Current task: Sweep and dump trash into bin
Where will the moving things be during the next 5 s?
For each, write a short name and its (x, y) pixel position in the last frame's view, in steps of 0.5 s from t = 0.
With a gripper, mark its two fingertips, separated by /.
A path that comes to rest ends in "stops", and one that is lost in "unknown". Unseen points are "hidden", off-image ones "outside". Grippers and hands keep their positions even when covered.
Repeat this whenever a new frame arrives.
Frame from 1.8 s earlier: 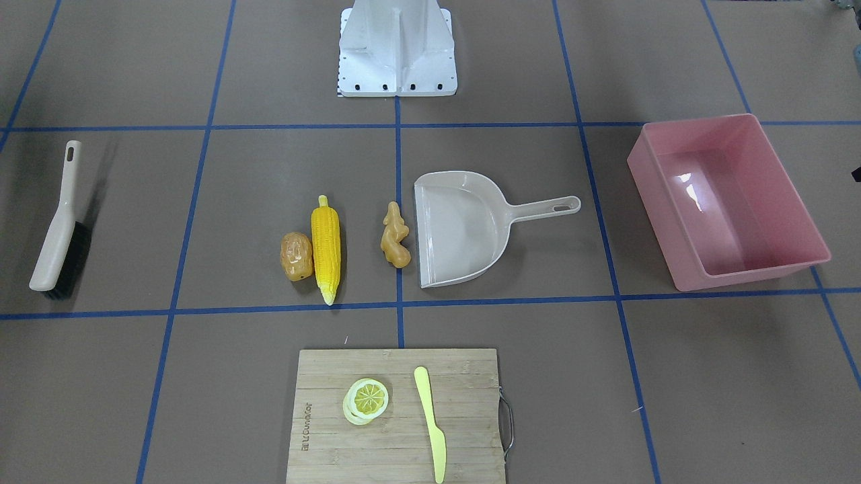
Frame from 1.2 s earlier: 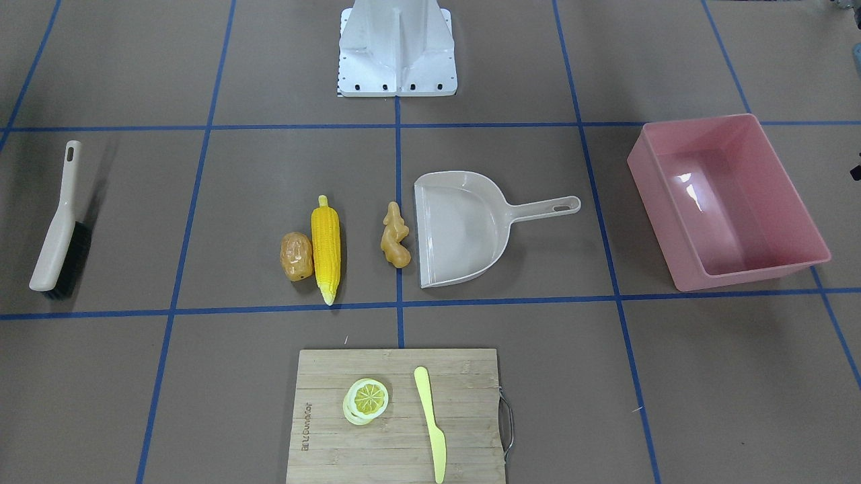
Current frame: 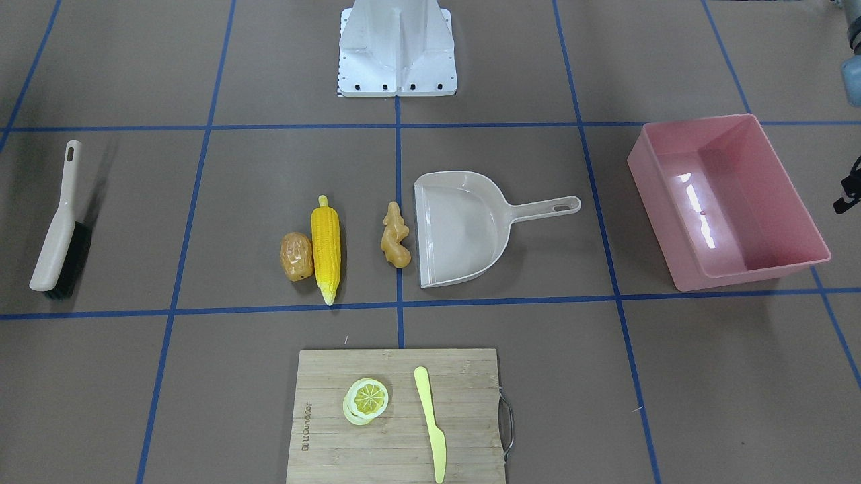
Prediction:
white brush with black bristles: (61, 234) (61, 234) (61, 234) (61, 234) (61, 234) (61, 234) (61, 234) (61, 234) (61, 234) (52, 238) (53, 251)
robot's left gripper: outside/(833, 204) outside/(815, 212) (815, 224)/(765, 205) (682, 216)/(644, 183) (593, 207)/(563, 170) (592, 212)/(563, 174) (589, 221)/(561, 183) (579, 224)/(554, 186) (571, 229)/(552, 191) (567, 233)/(550, 194) (558, 231)/(543, 193)
robot's right gripper: outside outside outside outside outside (47, 190)/outside (68, 174)/(16, 175) (91, 171)/(42, 171) (103, 173)/(55, 174) (90, 176)/(75, 176) (78, 183)/(63, 183)

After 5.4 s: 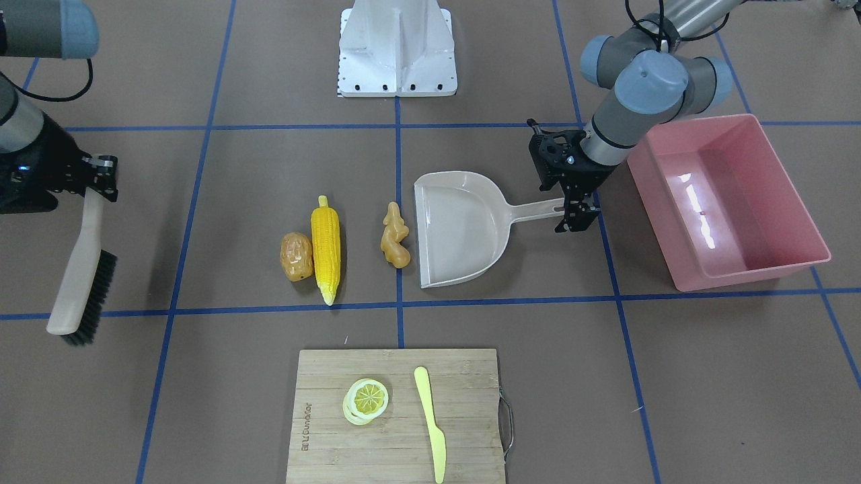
white brush with black bristles: (85, 268) (158, 252) (229, 237) (280, 237) (330, 238) (367, 232) (387, 224) (400, 219) (413, 214) (432, 210) (452, 206)
white dustpan: (470, 226) (470, 226) (470, 226) (470, 226) (470, 226) (471, 226) (475, 225) (480, 223) (486, 221) stops
yellow corn cob: (326, 250) (326, 250) (327, 249) (356, 240) (384, 230) (407, 219) (422, 210) (432, 204) (443, 199) (446, 201) (449, 202)
brown potato: (296, 255) (296, 255) (298, 255) (331, 253) (364, 251) (393, 246) (416, 243) (438, 245) (459, 247) (473, 245) (488, 243)
ginger root: (394, 235) (394, 235) (395, 235) (406, 228) (418, 221) (432, 210) (445, 201) (456, 197) (467, 192) (471, 192) (475, 191)
robot's left gripper: (556, 231)/(542, 192) (555, 230)/(540, 192) (553, 229)/(539, 191) (552, 228)/(538, 190) (550, 226)/(536, 188) (552, 227)/(537, 188) (553, 227)/(538, 189) (553, 227)/(539, 189) (554, 227)/(540, 189) (556, 221)/(543, 186) (554, 210)/(547, 191)
robot's right gripper: (115, 196)/(99, 197) (193, 184)/(177, 185) (230, 172)/(216, 173) (276, 178)/(263, 179) (330, 178)/(317, 179) (360, 170)/(347, 172) (385, 160)/(372, 163) (402, 153)/(390, 157) (406, 154)/(393, 158) (428, 154)/(416, 159) (456, 141)/(445, 146)

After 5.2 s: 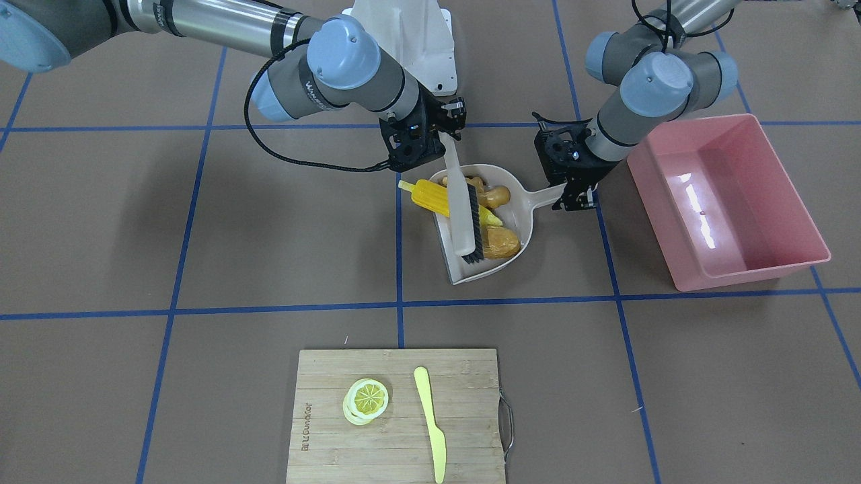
white brush with black bristles: (461, 204) (403, 214) (391, 207) (383, 198) (389, 190) (412, 185) (435, 180) (403, 167) (342, 149) (242, 159) (127, 180)
white dustpan: (488, 221) (488, 221) (488, 221) (488, 222) (489, 222) (489, 224) (489, 225) (488, 226) (485, 226) (546, 225) (631, 223)
yellow corn cob: (451, 203) (453, 209) (452, 210) (451, 210) (454, 210) (462, 212) (471, 213) (469, 213) (462, 211) (521, 212) (604, 214)
brown potato: (495, 242) (495, 242) (495, 242) (495, 243) (495, 244) (494, 246) (494, 248) (493, 249) (491, 249) (560, 246) (656, 242)
ginger root: (478, 191) (478, 191) (478, 191) (478, 191) (478, 191) (478, 192) (479, 193) (474, 193) (466, 192) (518, 192) (592, 192)
robot's left gripper: (553, 208)/(547, 193) (553, 208)/(548, 194) (554, 209)/(548, 194) (553, 209)/(548, 195) (553, 209)/(547, 195) (552, 209)/(547, 195) (553, 212)/(548, 197) (552, 212)/(546, 197) (548, 211)/(541, 196) (573, 211)/(564, 197) (641, 210)/(627, 197)
robot's right gripper: (460, 136)/(448, 141) (410, 139)/(397, 143) (372, 146)/(359, 147) (370, 141)/(357, 142) (394, 117)/(381, 119) (418, 111)/(406, 113) (440, 111)/(427, 114) (435, 92)/(422, 97) (376, 61)/(362, 67) (208, 59)/(195, 68) (103, 103)/(92, 110)

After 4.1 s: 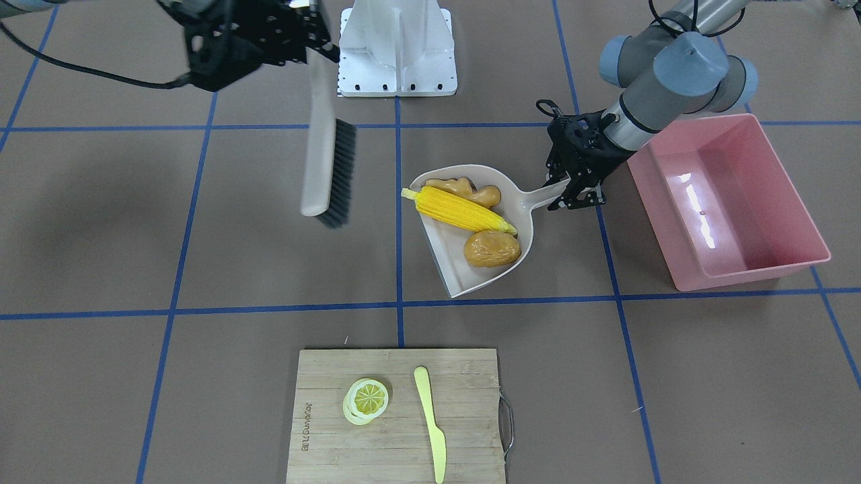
white brush with black bristles: (326, 144) (210, 165) (95, 186) (35, 201) (27, 209) (26, 207) (28, 205) (31, 206) (40, 206) (54, 205) (55, 204)
white dustpan: (484, 226) (569, 224) (654, 223) (730, 209) (795, 185) (790, 168) (778, 154) (780, 142) (783, 134) (789, 127) (780, 118)
yellow corn cob: (460, 211) (544, 213) (627, 214) (704, 205) (775, 187) (769, 169) (755, 157) (756, 160) (749, 183) (737, 222) (732, 233)
brown potato: (491, 249) (587, 245) (683, 241) (763, 224) (829, 194) (822, 178) (804, 170) (790, 181) (760, 211) (717, 256) (712, 261)
ginger root: (464, 192) (538, 192) (613, 192) (683, 184) (750, 168) (746, 149) (733, 133) (727, 129) (713, 150) (695, 192) (693, 196)
robot's left gripper: (548, 210)/(541, 196) (590, 213)/(581, 198) (672, 202)/(657, 189) (785, 149)/(767, 140) (823, 120)/(805, 113) (825, 107)/(807, 99) (823, 89)/(806, 80) (835, 77)/(819, 67) (852, 75)/(836, 64) outside/(852, 56) outside/(859, 39)
robot's right gripper: (338, 59)/(325, 66) (168, 68)/(157, 76) (88, 112)/(77, 118) (66, 145)/(53, 149) (48, 148)/(35, 150) (43, 141)/(29, 143) (44, 142)/(31, 143) (48, 145)/(34, 147) (55, 146)/(28, 150) (59, 146)/(22, 150) (26, 165)/outside

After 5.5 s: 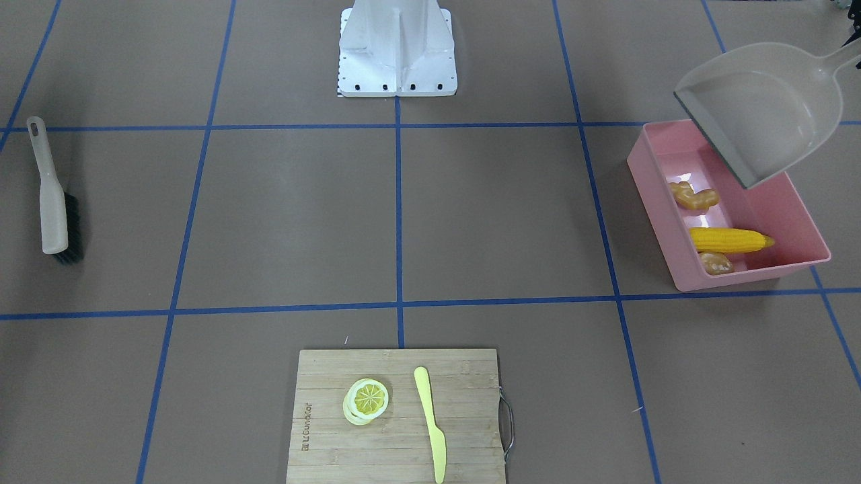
white dustpan: (768, 108) (666, 134) (582, 161) (508, 188) (474, 196) (457, 195) stops
robot's left gripper: (853, 64)/(839, 49) (761, 107)/(753, 92) (638, 163)/(634, 148) (564, 198)/(562, 183) (535, 204)/(533, 190) (521, 202)/(521, 187) (522, 208)/(521, 176) (571, 231)/(562, 187) (728, 258)/(694, 215) outside/(846, 184) outside

